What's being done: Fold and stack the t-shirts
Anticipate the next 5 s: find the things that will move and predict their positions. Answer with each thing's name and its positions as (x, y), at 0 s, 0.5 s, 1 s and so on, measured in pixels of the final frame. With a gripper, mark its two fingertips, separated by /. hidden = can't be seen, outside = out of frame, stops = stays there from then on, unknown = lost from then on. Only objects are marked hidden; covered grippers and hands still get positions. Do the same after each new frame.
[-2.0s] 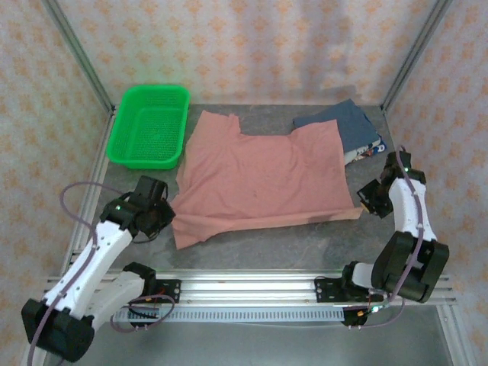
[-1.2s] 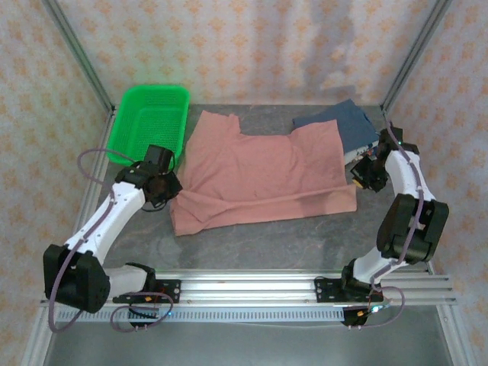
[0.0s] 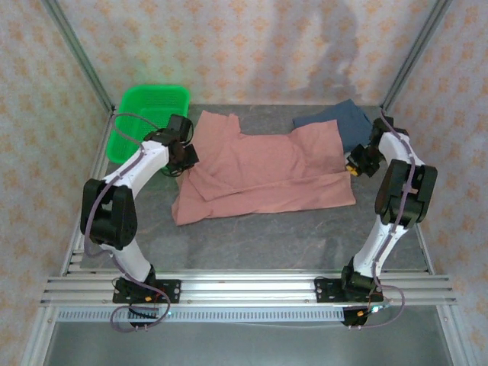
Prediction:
pink t-shirt: (258, 170) (258, 170) (258, 169) (258, 178) (257, 186) stops
robot's left gripper: (188, 164)/(188, 164) (175, 167)/(198, 154) (175, 223)/(191, 211) (185, 210)/(188, 207) (177, 225)/(178, 224) (161, 233)/(174, 221) (192, 217)/(201, 210) (197, 222)/(204, 215) (203, 214)/(203, 213) (213, 194)/(213, 194) (219, 182)/(219, 181)
robot's right gripper: (350, 170)/(351, 171) (344, 166)/(359, 181) (339, 198)/(351, 211) (349, 209)/(350, 209) (352, 220)/(352, 220) (350, 211)/(361, 226) (309, 182)/(330, 197) (304, 186)/(325, 200) (303, 186)/(325, 199) (302, 187)/(323, 201) (302, 189)/(322, 203)

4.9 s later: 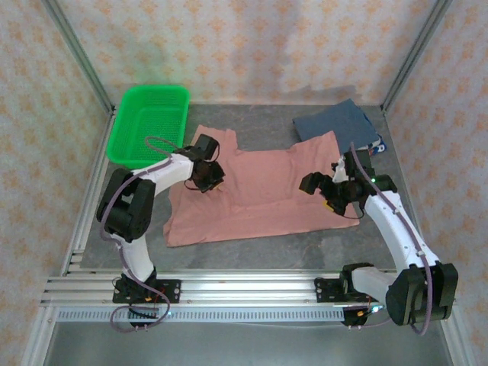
pink t-shirt: (257, 190) (257, 189) (257, 189) (257, 189) (262, 191) (266, 200) (263, 211) (258, 217) stops
robot's left gripper: (218, 183)/(219, 183) (215, 175)/(228, 166) (156, 156)/(177, 136) (153, 219)/(168, 203) (177, 219)/(182, 214) (183, 225)/(186, 222) (172, 240)/(180, 230) (193, 166)/(210, 155) (192, 165)/(208, 155) (197, 153)/(210, 146) (193, 147)/(205, 141)
robot's right gripper: (302, 189)/(322, 203) (301, 188)/(320, 203) (313, 172)/(335, 186) (328, 183)/(340, 196) (326, 200)/(331, 206) (340, 217)/(346, 225) (345, 202)/(357, 216) (338, 174)/(349, 180) (342, 174)/(351, 179) (346, 174)/(347, 174) (343, 174)/(343, 174)

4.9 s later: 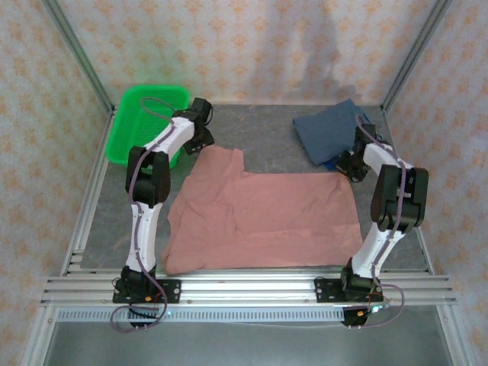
pink t-shirt: (258, 217) (258, 217) (260, 210) (262, 204) (262, 203) (263, 205) (264, 208) (265, 215) (265, 219) stops
robot's left gripper: (193, 150)/(205, 144) (199, 148)/(209, 143) (207, 138)/(207, 138) (205, 138)/(205, 138) (193, 125)/(193, 125) (188, 136)/(188, 136) (178, 166)/(178, 166) (171, 187)/(171, 187) (175, 200)/(175, 200) (175, 224)/(175, 224) (168, 231)/(181, 221)
robot's right gripper: (343, 173)/(343, 173) (342, 174)/(342, 174) (345, 159)/(345, 159) (346, 153)/(346, 153) (349, 158)/(349, 158) (352, 162)/(352, 162) (354, 177)/(354, 177) (357, 190)/(357, 190) (359, 191)/(359, 191) (357, 200)/(357, 200) (353, 201)/(364, 208)

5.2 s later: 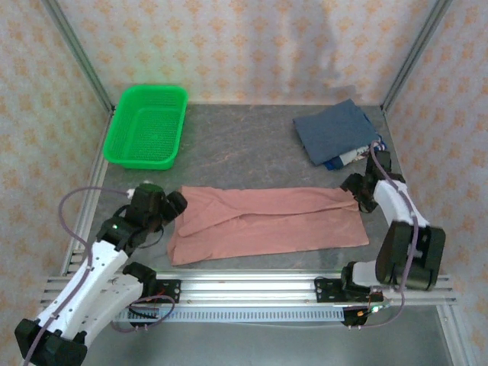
robot's left gripper: (165, 214)/(181, 201) (197, 187)/(213, 183) (209, 198)/(222, 197) (216, 197)/(225, 197) (214, 203)/(223, 203) (215, 206)/(220, 206) (214, 209)/(214, 209) (209, 211)/(213, 210) (210, 210)/(215, 208) (207, 209)/(218, 204) (211, 209)/(219, 205)
robot's right gripper: (348, 189)/(364, 202) (313, 169)/(330, 183) (309, 187)/(328, 202) stops

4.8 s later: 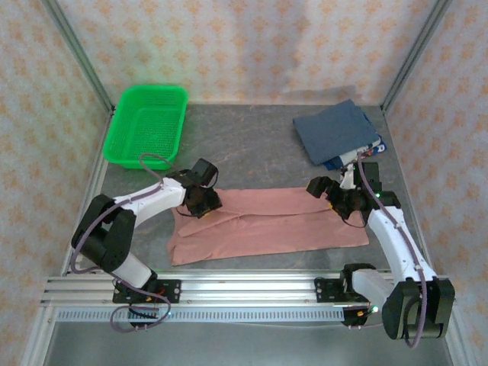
pink t-shirt: (265, 221) (265, 221) (265, 221) (265, 221) (265, 221) (265, 221) (265, 221) (264, 222) (262, 222) (254, 222) (250, 221)
robot's left gripper: (209, 211)/(217, 207) (215, 205)/(216, 205) (220, 216)/(220, 216) (222, 232)/(222, 232) (220, 238)/(236, 232) (209, 208)/(227, 199) (194, 228)/(211, 219) (193, 228)/(209, 219) (193, 228)/(209, 219) (182, 230)/(198, 219) (177, 232)/(196, 223)
robot's right gripper: (309, 190)/(328, 204) (309, 191)/(328, 206) (309, 191)/(328, 206) (309, 191)/(327, 206) (308, 192)/(326, 207) (314, 190)/(334, 206) (337, 182)/(351, 196) (337, 186)/(340, 188) (339, 211)/(341, 213) (347, 206)/(350, 209) (350, 190)/(358, 198)

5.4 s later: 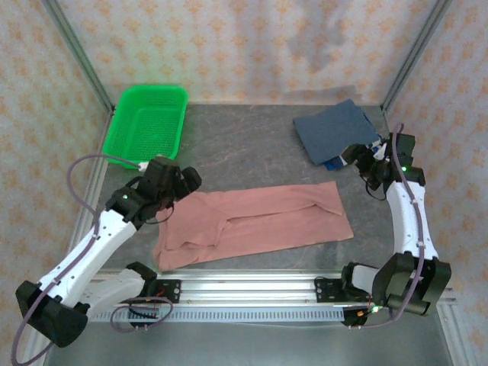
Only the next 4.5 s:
pink t-shirt: (250, 221) (256, 211) (262, 200) (256, 193) (248, 188) (239, 185) stops
robot's left gripper: (171, 193)/(194, 178) (180, 211)/(188, 206) (212, 177)/(214, 176) (238, 135)/(241, 133) (247, 124)/(249, 123) (234, 100)/(245, 82) (173, 77)/(196, 65) (180, 233)/(196, 224) (190, 250)/(203, 241) (195, 256)/(206, 247)
robot's right gripper: (346, 156)/(362, 173) (313, 203)/(317, 205) (307, 223)/(311, 225) (269, 226)/(272, 228) (221, 224)/(224, 227) (227, 194)/(238, 202) (271, 193)/(288, 202) (260, 243)/(273, 247) (254, 253)/(267, 257) (254, 252)/(266, 255)

